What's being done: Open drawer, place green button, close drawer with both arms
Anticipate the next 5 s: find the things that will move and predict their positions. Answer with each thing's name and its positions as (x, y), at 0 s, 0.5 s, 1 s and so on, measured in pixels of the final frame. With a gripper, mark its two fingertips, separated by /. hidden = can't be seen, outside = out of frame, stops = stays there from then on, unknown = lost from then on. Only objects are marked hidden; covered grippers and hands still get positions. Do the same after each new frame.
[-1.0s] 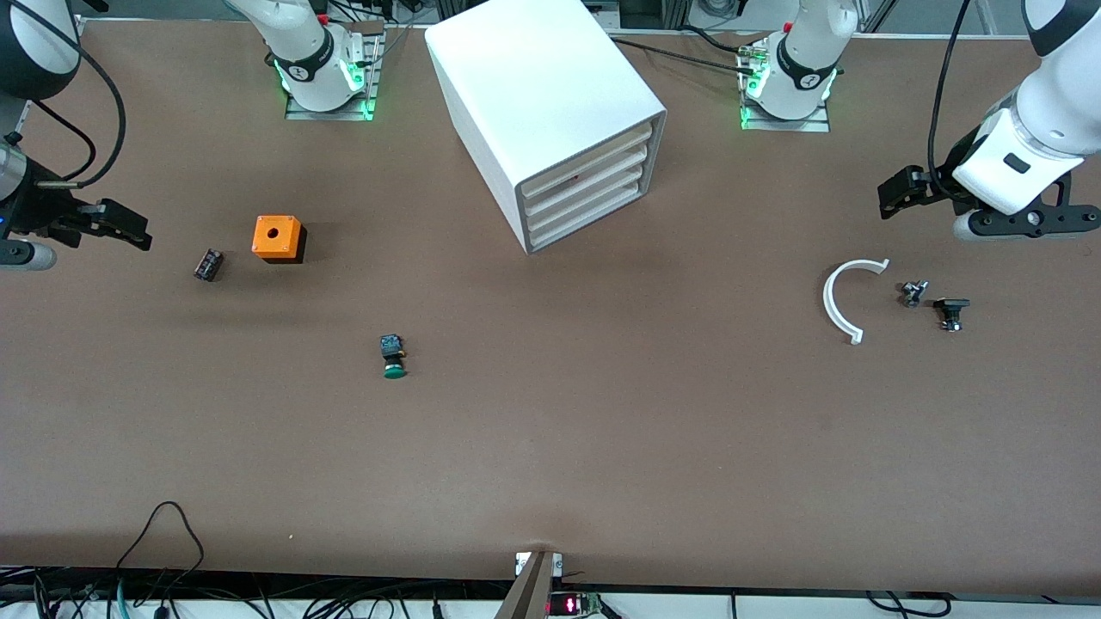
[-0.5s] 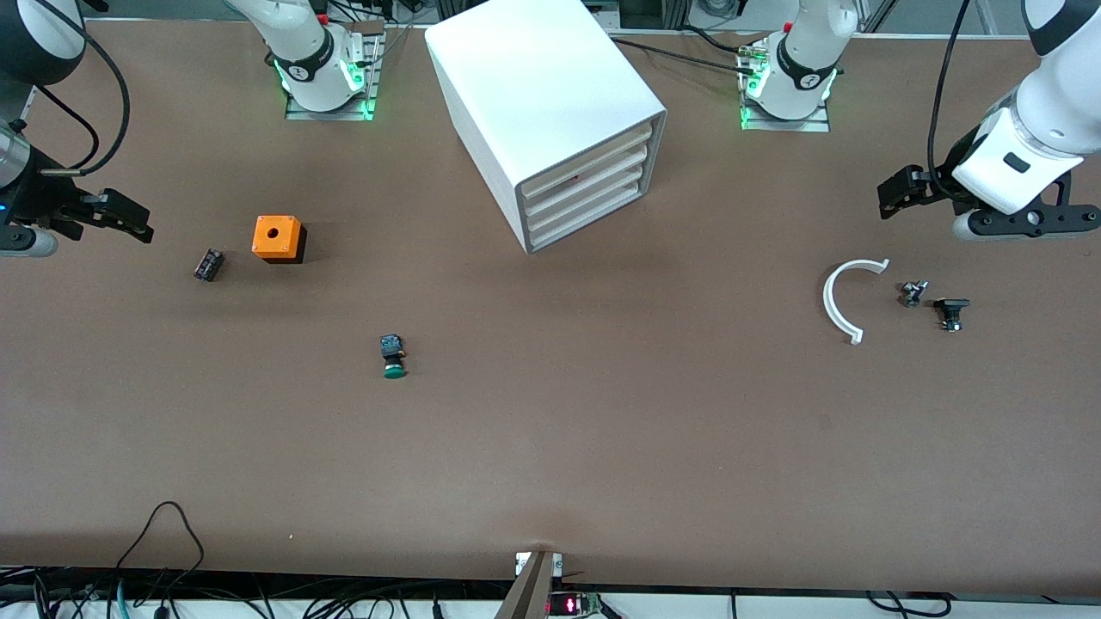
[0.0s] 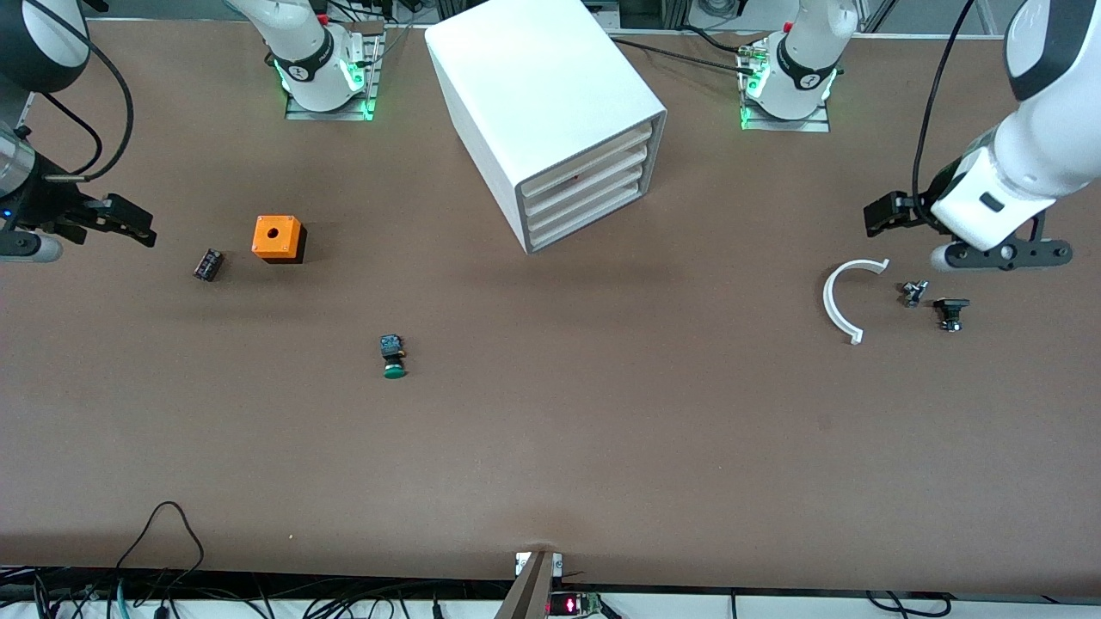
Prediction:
green push button: (392, 356) (392, 356) (392, 356) (392, 356) (393, 357) (394, 359) (393, 366) (450, 358) (545, 314) (594, 265) (601, 242)
white bottom drawer: (559, 177) (559, 177) (559, 177) (559, 177) (559, 177) (559, 177) (584, 205) (604, 227) stops
robot's left gripper: (871, 230)/(936, 228) (836, 240)/(894, 239) (685, 247)/(722, 248) (605, 216)/(632, 223) (577, 193)/(605, 204) (584, 191)/(593, 195) (624, 242)/(633, 245) (642, 273)/(658, 278) (821, 286)/(862, 303) (923, 215)/(990, 227) (903, 220)/(970, 229)
robot's right gripper: (86, 239)/(150, 242) (222, 301)/(279, 296) (328, 339)/(378, 333) (358, 353)/(404, 349) (370, 354)/(413, 349) (390, 354)/(411, 351) (389, 364)/(411, 361) (416, 375)/(438, 364) (529, 324)/(539, 303) (596, 277)/(595, 256) (590, 254)/(583, 235)

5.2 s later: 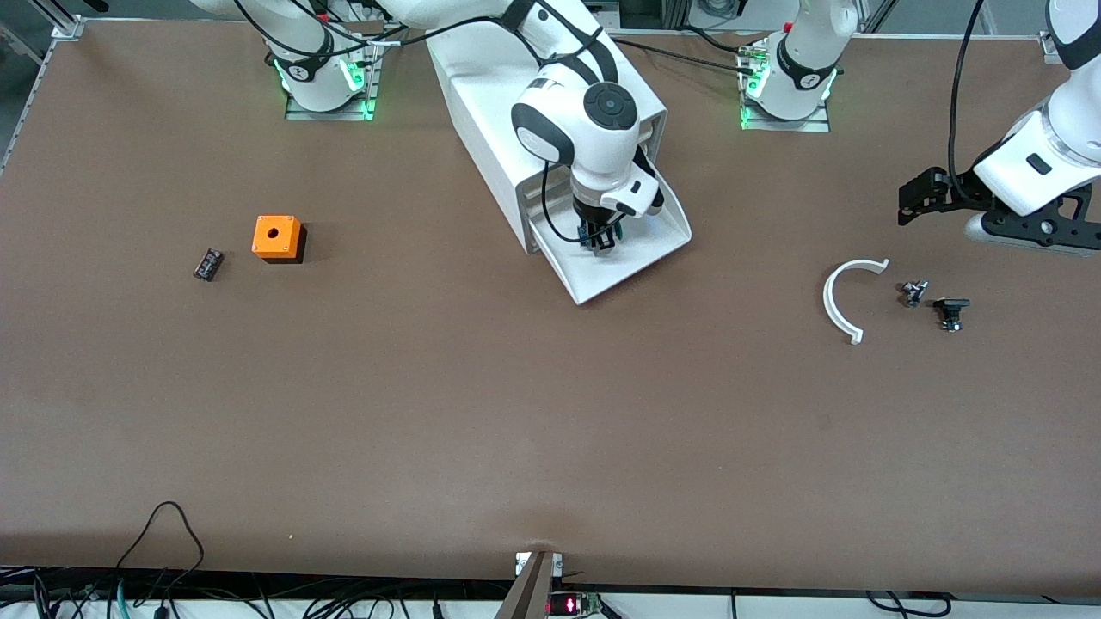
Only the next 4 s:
white bottom drawer: (604, 227) (604, 227) (604, 227) (604, 227) (604, 227) (584, 204) (562, 180) stops
robot's left gripper: (902, 220)/(970, 229) (903, 221)/(970, 230) (853, 262)/(911, 271) (732, 327)/(779, 325) (645, 308)/(686, 298) (604, 266)/(643, 254) (578, 226)/(618, 216) (653, 293)/(698, 287) (852, 249)/(913, 247)
robot's right gripper: (592, 250)/(585, 231) (603, 254)/(596, 221) (542, 296)/(559, 249) (368, 349)/(420, 311) (272, 337)/(336, 334) (100, 281)/(164, 301) (70, 238)/(139, 244) (85, 223)/(152, 225) (84, 228)/(151, 231)

